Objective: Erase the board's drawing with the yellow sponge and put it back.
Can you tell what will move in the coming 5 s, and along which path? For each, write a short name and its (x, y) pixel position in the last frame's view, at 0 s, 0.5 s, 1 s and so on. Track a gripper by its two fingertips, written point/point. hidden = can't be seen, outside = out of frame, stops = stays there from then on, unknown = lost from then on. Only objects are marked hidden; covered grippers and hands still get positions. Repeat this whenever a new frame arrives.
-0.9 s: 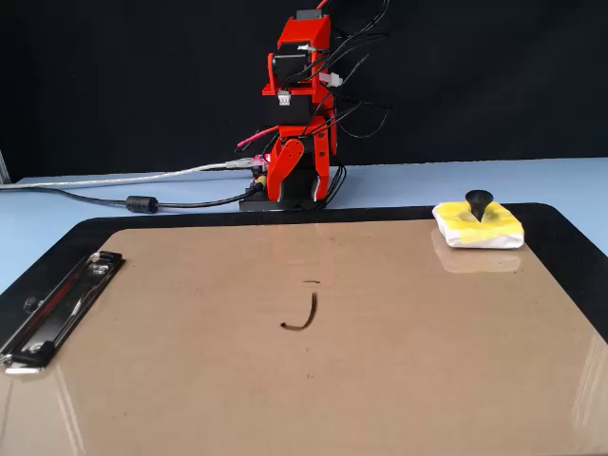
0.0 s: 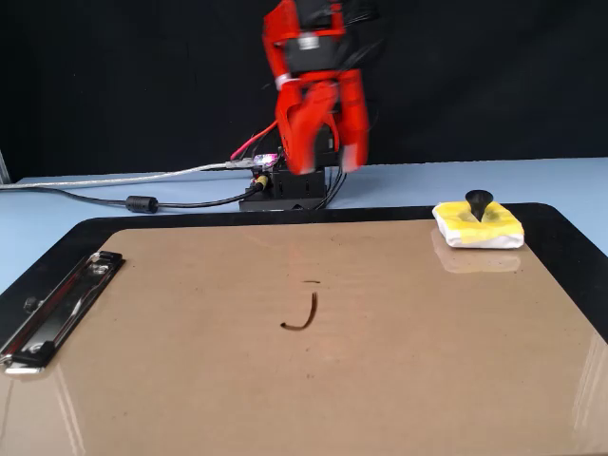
yellow sponge with black knob: (478, 223) (478, 223) (479, 224) (474, 218) (365, 230) (298, 250) (305, 268) (311, 286) (276, 282) (287, 301) (426, 202)
red robot gripper: (302, 173)/(350, 169) (463, 194)/(491, 172) (471, 216)/(496, 198) (472, 217)/(494, 201) (354, 228)/(381, 222) (279, 250)/(311, 250) (286, 268)/(318, 268) (292, 287)/(325, 286) (253, 284)/(283, 285) (266, 309)/(293, 308) (425, 202)/(457, 192)

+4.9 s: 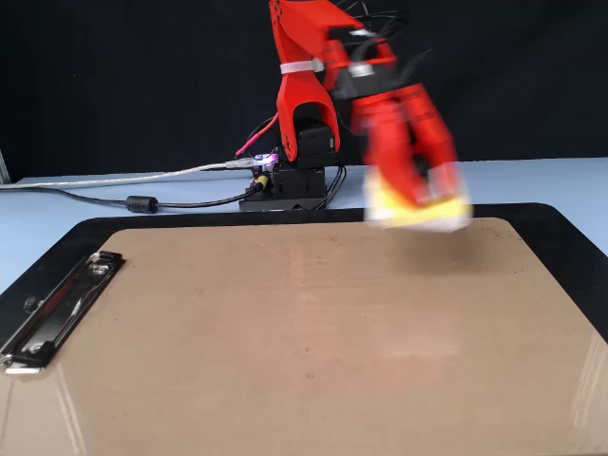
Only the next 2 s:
yellow sponge with black knob: (418, 199) (458, 215) (490, 228) stops
red robot gripper: (418, 204)/(448, 196) (454, 193)/(489, 177) (467, 185)/(505, 166) (381, 193)/(420, 184) (296, 202)/(336, 202)

